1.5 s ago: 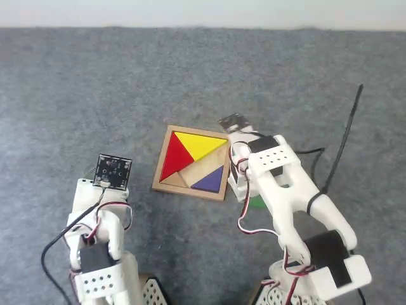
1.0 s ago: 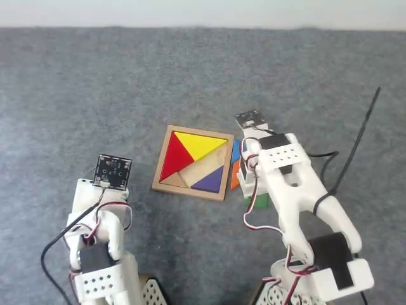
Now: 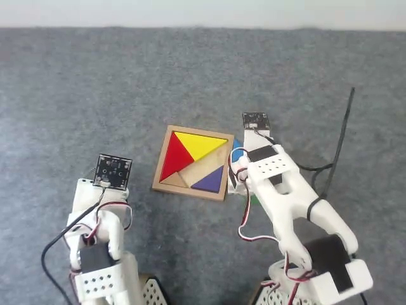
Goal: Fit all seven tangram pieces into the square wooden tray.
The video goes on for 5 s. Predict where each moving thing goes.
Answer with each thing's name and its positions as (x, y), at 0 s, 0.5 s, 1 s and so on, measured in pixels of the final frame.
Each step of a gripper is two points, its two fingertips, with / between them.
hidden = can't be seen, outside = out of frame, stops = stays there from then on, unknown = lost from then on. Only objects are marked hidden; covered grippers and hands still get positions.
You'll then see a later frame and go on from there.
green square piece: (256, 196) (256, 195) (256, 194) hidden (195, 177) (196, 175) (197, 172) (195, 172) (192, 173) (191, 174) (189, 174)
right gripper: (246, 191)/(267, 190) (246, 190)/(267, 189) (246, 189)/(266, 189) (224, 168)/(244, 164) (194, 175)/(211, 165) (188, 178)/(205, 166) (194, 165)/(211, 157) (208, 157)/(226, 150) (224, 150)/(243, 145) (233, 147)/(252, 143) (233, 149)/(250, 146)

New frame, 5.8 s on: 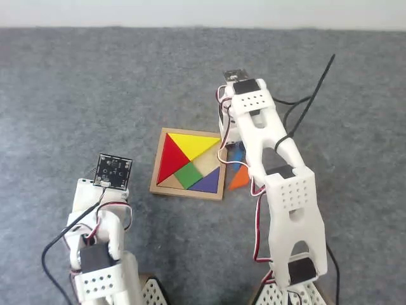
small blue triangle piece: (238, 156) (235, 163) (233, 164) (232, 163) (232, 156) (207, 160) (206, 163) stops
right gripper: (232, 154)/(247, 151) (228, 159)/(242, 157) (227, 163)/(238, 161) (226, 162)/(237, 160) (226, 156)/(236, 155) (203, 161)/(211, 159) (202, 165)/(211, 162) (200, 165)/(210, 162) (205, 151)/(216, 148) (210, 143)/(224, 141) (220, 160)/(235, 161)

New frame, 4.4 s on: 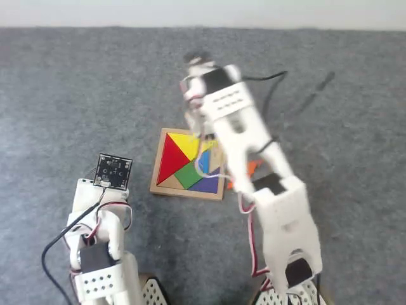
orange parallelogram piece: (243, 175) (243, 175) (243, 175) (242, 176) (241, 176) (238, 177) (236, 176) (228, 172) (209, 163) (217, 158) (220, 157)
right gripper: (208, 140)/(221, 137) (218, 157)/(233, 157) (229, 174)/(244, 177) (231, 183)/(248, 183) (232, 179)/(249, 178) (231, 176)/(243, 177) (231, 174)/(242, 174) (223, 169)/(234, 170) (204, 162)/(214, 162) (207, 154)/(220, 153) (220, 146)/(230, 145)

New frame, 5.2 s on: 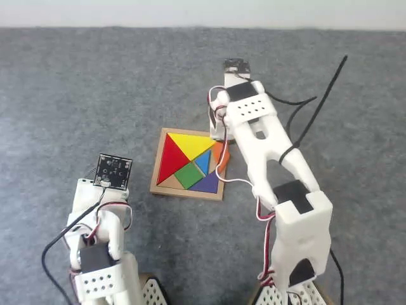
orange parallelogram piece: (220, 156) (221, 158) (220, 156) (214, 157) (202, 159) (208, 161) (214, 163) (215, 161) (214, 160) stops
right gripper: (225, 143)/(235, 142) (219, 155)/(227, 154) (228, 147)/(235, 146) (230, 156)/(237, 155) (229, 157)/(236, 156) (221, 157)/(228, 156) (213, 156)/(220, 155) (206, 154)/(214, 153) (229, 147)/(237, 146) (232, 153)/(239, 152) (276, 167)/(283, 167)

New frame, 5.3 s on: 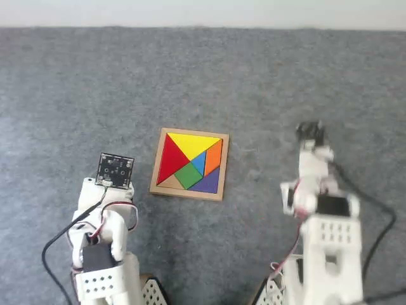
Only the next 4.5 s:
left gripper: (110, 186)/(117, 187) (110, 180)/(117, 180) (110, 175)/(117, 175) stops
right gripper: (302, 205)/(309, 205) (299, 208)/(306, 208) (297, 212)/(304, 211) stops

